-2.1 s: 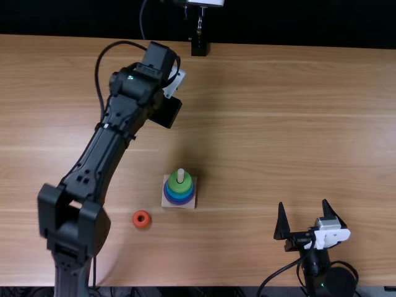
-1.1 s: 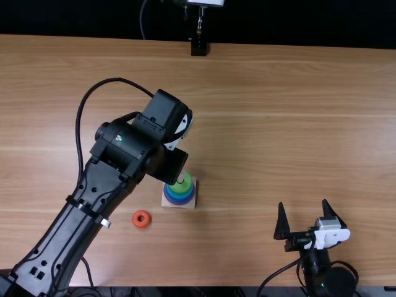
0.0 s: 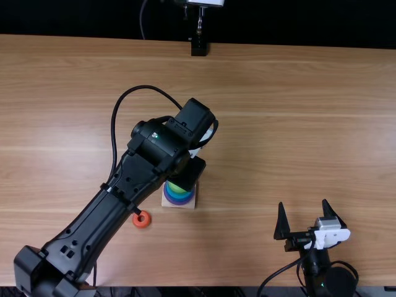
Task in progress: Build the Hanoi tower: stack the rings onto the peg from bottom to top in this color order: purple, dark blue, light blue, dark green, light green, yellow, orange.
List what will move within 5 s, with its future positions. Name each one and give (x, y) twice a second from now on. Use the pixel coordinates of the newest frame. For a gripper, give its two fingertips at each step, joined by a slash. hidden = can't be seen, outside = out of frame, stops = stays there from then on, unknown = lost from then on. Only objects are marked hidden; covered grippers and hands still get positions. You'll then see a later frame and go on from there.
robot's left gripper: (171, 166)/(191, 177) (170, 161)/(197, 176) (156, 141)/(192, 156) (111, 160)/(155, 173) (114, 182)/(151, 198) (117, 202)/(151, 220) (121, 205)/(154, 222) (125, 205)/(157, 222) (125, 208)/(156, 225) (125, 209)/(155, 226) (137, 208)/(149, 214)

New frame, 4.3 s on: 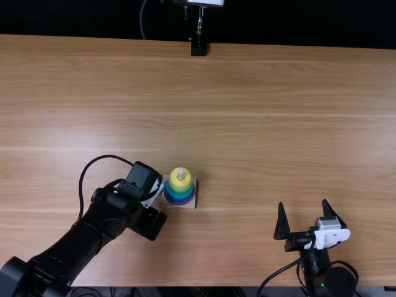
robot's left gripper: (124, 209)/(156, 226) (135, 202)/(155, 212) (131, 211)/(149, 220) (126, 213)/(148, 225) (130, 212)/(145, 220) (121, 183)/(139, 191) (129, 163)/(148, 170) (154, 155)/(173, 163) (168, 161)/(187, 169) (170, 163)/(189, 170) (175, 166)/(194, 174)

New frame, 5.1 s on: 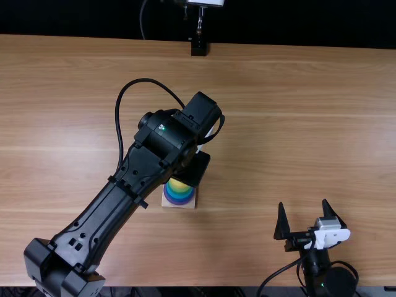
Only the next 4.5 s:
robot's left gripper: (175, 166)/(194, 174) (176, 166)/(195, 174) (173, 171)/(191, 178) (163, 170)/(190, 179) (168, 134)/(204, 144) (76, 112)/(124, 113) (62, 173)/(104, 176) (62, 191)/(105, 195) (61, 196)/(104, 200) (61, 196)/(104, 200)

